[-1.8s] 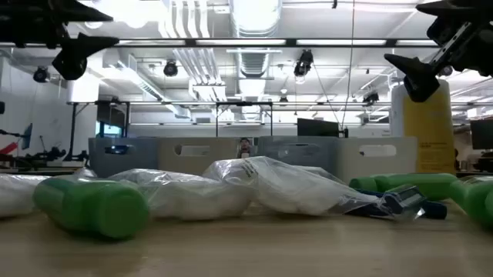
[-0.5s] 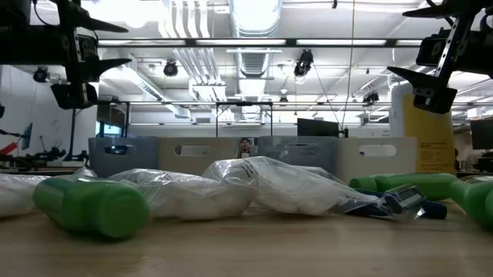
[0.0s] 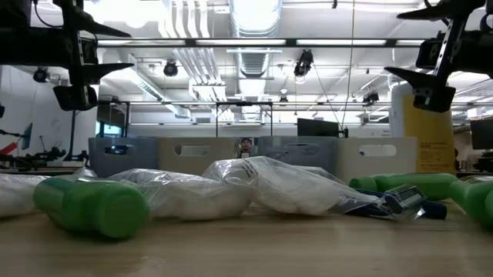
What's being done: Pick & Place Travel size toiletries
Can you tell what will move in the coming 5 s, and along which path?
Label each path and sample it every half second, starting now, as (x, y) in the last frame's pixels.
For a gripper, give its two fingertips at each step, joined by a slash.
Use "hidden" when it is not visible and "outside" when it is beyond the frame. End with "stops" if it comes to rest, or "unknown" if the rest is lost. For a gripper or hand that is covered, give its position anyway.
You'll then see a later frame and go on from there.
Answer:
green travel bottle: (406, 187) (406, 187) (406, 187) (406, 187) (406, 187) (400, 185) (414, 136) (414, 81) (381, 95) (374, 136) hidden
green travel bottle: (481, 202) (481, 202) (481, 202) (481, 202) (474, 202) (468, 202) stops
wrapped blue razor: (389, 203) (389, 203) (389, 203) (389, 203) (385, 203) (377, 202) (371, 201) stops
robot's left gripper: (131, 70)/(130, 43) (130, 68)/(129, 41) (118, 74)/(117, 45) (111, 83)/(108, 53) (110, 83)/(107, 53) (111, 83)/(109, 53) (114, 84)/(112, 55) (120, 80)/(119, 52) (123, 79)/(122, 51) (123, 79)/(122, 52) (122, 86)/(122, 58)
robot's right gripper: (397, 17)/(385, 66) (412, 26)/(410, 83) (438, 109)/(413, 137) (452, 154)/(387, 158) (448, 193)/(393, 183) (439, 208)/(411, 200) (424, 161)/(412, 163) (418, 60)/(432, 68) (368, 101)/(381, 104) (355, 139)/(376, 142) (361, 87)/(368, 102)

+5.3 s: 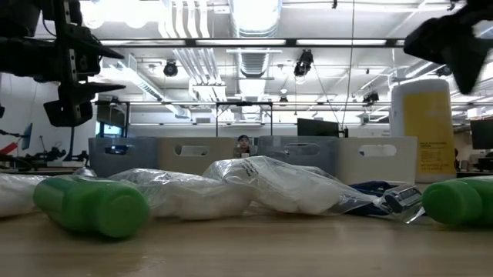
green travel bottle: (468, 202) (467, 197) (478, 204) (486, 170) (461, 112) (393, 104) hidden hidden hidden hidden hidden
robot's left gripper: (120, 94)/(121, 67) (116, 105)/(119, 79) (116, 105)/(119, 78) (116, 104)/(119, 78) (117, 103)/(120, 77) (121, 101)/(124, 75) (124, 95)/(126, 69) (123, 95)/(127, 69) (123, 95)/(127, 69) (120, 94)/(123, 67) (120, 94)/(123, 67)
robot's right gripper: outside/(469, 95) outside outside/(458, 208) outside (489, 59)/outside (370, 98)/(386, 103) (365, 134)/(385, 138) (343, 110)/(372, 121) (370, 85)/(364, 103) (408, 128)/(375, 131) (398, 136)/(361, 134)

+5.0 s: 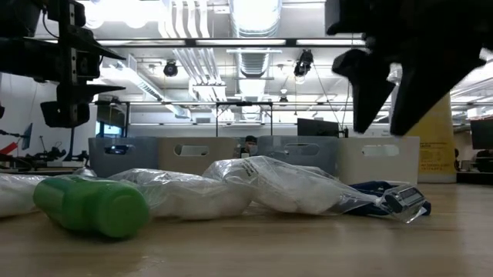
wrapped blue razor: (382, 195) (382, 195) (389, 182) (392, 123) (302, 91) hidden hidden hidden hidden hidden hidden
robot's left gripper: (120, 94)/(123, 67) (119, 94)/(121, 66) (119, 94)/(121, 67) (119, 93)/(122, 65) (119, 93)/(122, 66) (119, 93)/(121, 65) (119, 93)/(122, 66) (123, 83)/(128, 57) (124, 83)/(128, 56) (116, 78)/(119, 48) (116, 78)/(118, 48)
robot's right gripper: (398, 136)/(361, 134) (386, 189)/(356, 181) (370, 199)/(362, 197) (377, 94)/(377, 96) (293, 109)/(296, 111) (280, 145)/(289, 148) (269, 100)/(291, 112) (331, 69)/(346, 93) (353, 144)/(374, 155) (347, 190)/(364, 183) (352, 207)/(360, 202)

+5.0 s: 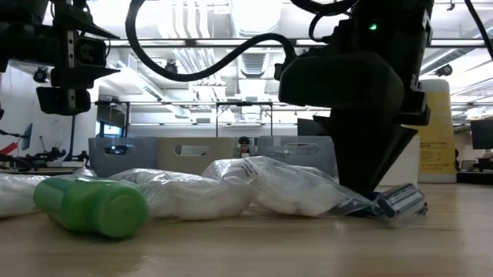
wrapped blue razor: (368, 199) (353, 178) (299, 61) (294, 92) (289, 122) hidden hidden hidden hidden hidden hidden
robot's left gripper: (116, 78)/(118, 48) (116, 78)/(118, 48) (116, 76)/(118, 46) (116, 70)/(117, 39) (116, 70)/(117, 39) (116, 70)/(117, 39) (116, 70)/(117, 39) (116, 70)/(117, 39) (117, 70)/(117, 39) (113, 74)/(112, 43) (84, 89)/(55, 62)
robot's right gripper: (352, 207)/(360, 202) (344, 181)/(346, 180) (296, 68)/(299, 69) (285, 120)/(287, 120) (284, 123)/(287, 123) (279, 146)/(289, 147) (271, 133)/(297, 137) (267, 125)/(299, 132) (266, 118)/(298, 125) (277, 87)/(308, 108) (307, 65)/(335, 97)

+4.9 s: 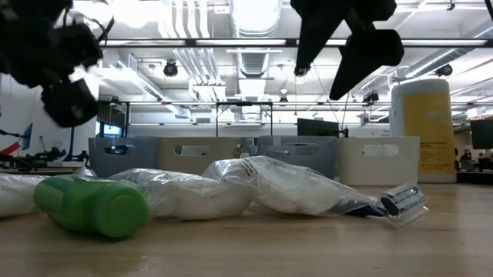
small shiny toiletry packet: (83, 179) (83, 179) (85, 171) (87, 163) (89, 155) (118, 112) (139, 88) (136, 138) hidden hidden hidden
robot's left gripper: (85, 96)/(65, 66) (111, 117)/(76, 117) (123, 148)/(74, 154) (108, 188)/(63, 194) (100, 160)/(79, 161) (110, 96)/(106, 87) (134, 99)/(143, 92) (137, 138)/(152, 133) (157, 97)/(174, 79) (172, 71)/(182, 43) (204, 106)/(217, 84)
robot's right gripper: (303, 67)/(334, 98) (310, 64)/(338, 98) (310, 64)/(340, 98) (311, 64)/(340, 98) (314, 55)/(341, 91) (309, 30)/(345, 65) (297, 30)/(336, 61) (299, 29)/(338, 60) (303, 26)/(338, 57) (321, 36)/(351, 61) (346, 34)/(369, 58)

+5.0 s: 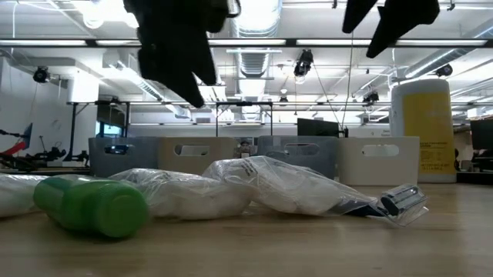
small dark toiletry packet: hidden hidden hidden hidden hidden (152, 102) (148, 124) hidden hidden hidden hidden
robot's left gripper: (204, 106)/(217, 84) (229, 153)/(242, 153) (225, 189)/(234, 197) (218, 193)/(220, 197) (195, 102)/(197, 99) (170, 85)/(174, 83) (149, 131)/(153, 130) (143, 136)/(160, 133) (167, 97)/(185, 88) (174, 68)/(187, 50) (121, 84)/(102, 57)
robot's right gripper: (346, 34)/(369, 58) (360, 40)/(382, 59) (358, 40)/(379, 58) (366, 34)/(387, 55) (372, 27)/(395, 51) (348, 7)/(376, 42) (346, 14)/(378, 47) (348, 18)/(380, 50) (348, 20)/(380, 51) (346, 25)/(383, 56) (357, 29)/(397, 63)

